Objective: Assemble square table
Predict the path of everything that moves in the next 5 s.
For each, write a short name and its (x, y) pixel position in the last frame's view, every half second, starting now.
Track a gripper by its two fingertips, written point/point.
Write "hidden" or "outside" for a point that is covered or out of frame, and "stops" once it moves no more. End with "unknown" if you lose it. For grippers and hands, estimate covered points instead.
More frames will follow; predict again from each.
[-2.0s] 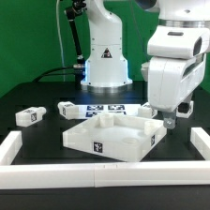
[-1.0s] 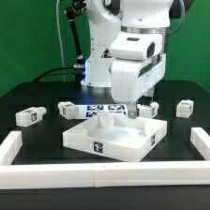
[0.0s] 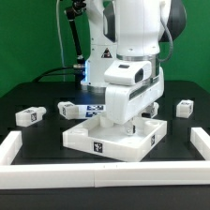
white square tabletop: (115, 135) (117, 137) (120, 139) (122, 140) (141, 143) (157, 144) (158, 146) (160, 148) (162, 149) stops
gripper: (131, 133)/(145, 122) (136, 129)/(140, 126) (137, 128)/(139, 127) (143, 128)/(144, 127) (149, 130)/(149, 129) (156, 132)/(155, 131) (161, 135)/(160, 134) (161, 136)/(159, 133) (163, 142)/(156, 129) (162, 142)/(156, 129) (158, 115)/(160, 106)

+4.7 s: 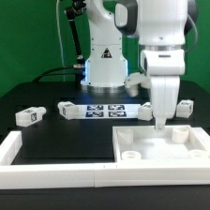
gripper: (161, 134)/(156, 122) (161, 108)/(168, 100) (159, 107)/(178, 101) (164, 105)/(191, 101) (171, 101)/(200, 102) (167, 102)/(194, 104) (165, 103)/(192, 105) (170, 103)/(195, 107) (174, 104)/(199, 107) (172, 107)/(196, 108) (174, 108)/(198, 109)

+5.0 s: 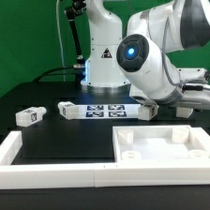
white table leg: (185, 109) (187, 109) (187, 109) (183, 83) (182, 79) (169, 80) (169, 85) (185, 79) (191, 86) (194, 93) (198, 101)
gripper: (174, 108)/(198, 109) (180, 108)/(191, 109) (180, 108)/(191, 109) (175, 88)/(187, 87) (177, 81)/(189, 80) (163, 74)/(177, 71) (154, 78)/(169, 76) (176, 66)/(192, 64) (184, 67)/(201, 65) (186, 68)/(204, 66) (198, 84)/outside

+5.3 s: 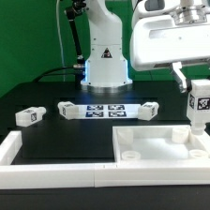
white table leg: (199, 106) (199, 110) (199, 121) (200, 128) (201, 133) (201, 135) stops
gripper: (191, 89)/(208, 87) (190, 92)/(208, 91) (189, 105)/(207, 103) (191, 111)/(208, 109) (194, 116)/outside (186, 119)/outside (181, 119)/outside (180, 115)/outside (180, 121)/outside (182, 128)/outside (193, 126)/outside

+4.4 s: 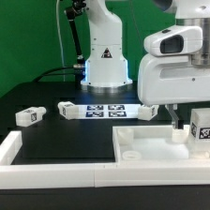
gripper: (182, 128)/outside (193, 126)/outside (192, 124)/(207, 127) (200, 124)/(207, 128) (189, 123)/outside (178, 126)/outside (191, 126)/(208, 126) (192, 124)/(204, 128) (197, 123)/(207, 130) (188, 122)/outside (176, 129)/outside

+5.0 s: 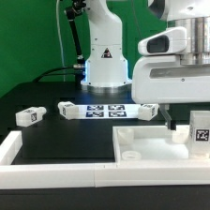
gripper: (176, 129)/outside (188, 129)/(207, 129) (192, 126)/(207, 129) (200, 126)/(206, 132) (184, 129)/outside (180, 127)/outside (191, 128)/outside (195, 125)/(208, 130) (201, 126)/(205, 132) (189, 126)/outside (181, 130)/outside

